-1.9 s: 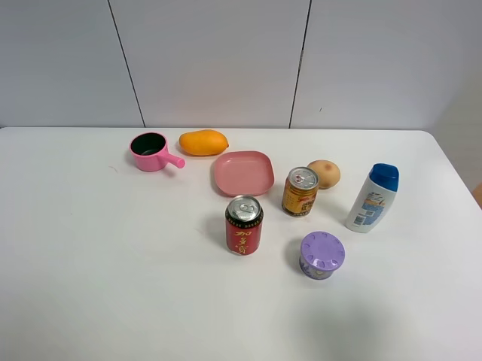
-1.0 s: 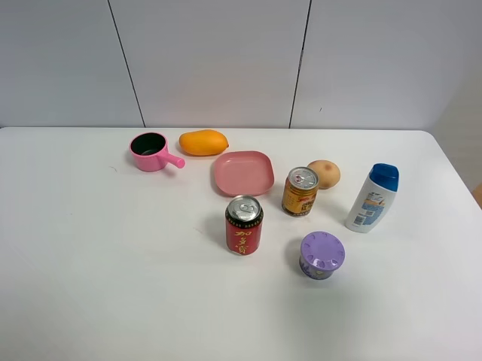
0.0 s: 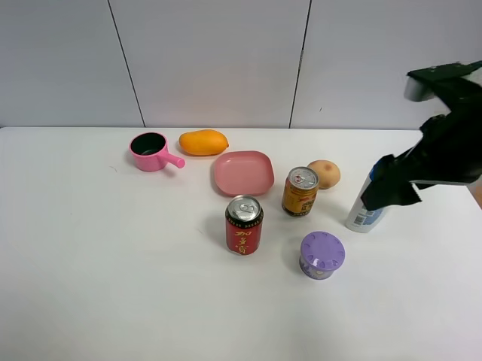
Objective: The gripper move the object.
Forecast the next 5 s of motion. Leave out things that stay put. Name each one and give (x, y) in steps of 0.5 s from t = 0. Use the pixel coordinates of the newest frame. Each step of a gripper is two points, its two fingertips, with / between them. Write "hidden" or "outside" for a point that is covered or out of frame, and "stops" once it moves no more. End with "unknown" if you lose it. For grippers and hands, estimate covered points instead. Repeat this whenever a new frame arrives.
purple-lidded round container: (322, 255) (322, 255) (322, 255) (322, 255) (322, 255) (322, 255) (326, 257) (334, 221) (284, 151) (196, 151) (165, 183)
black robot gripper: (366, 208)/(371, 197) (335, 223)/(342, 212) (311, 237)/(322, 224) (308, 249)/(329, 228) (305, 260)/(336, 231) (307, 269)/(337, 240) (312, 274)/(341, 247) (315, 235)/(348, 209) (262, 164)/(300, 140) (175, 166)/(211, 139) (147, 199)/(180, 169)

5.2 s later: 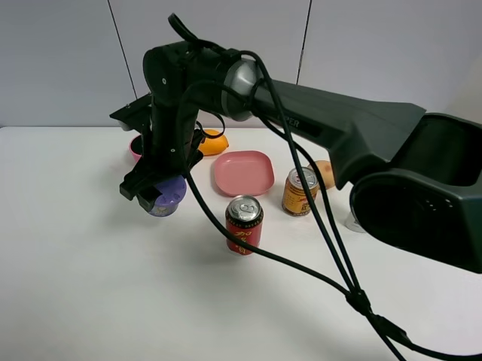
purple-lidded round container: (164, 194) (164, 204) (164, 215) stops
black robot gripper: (147, 210)/(179, 180) (148, 220)/(178, 191) (149, 230)/(177, 202) (142, 203)/(174, 173) (136, 174)/(170, 141) outside outside outside outside outside outside

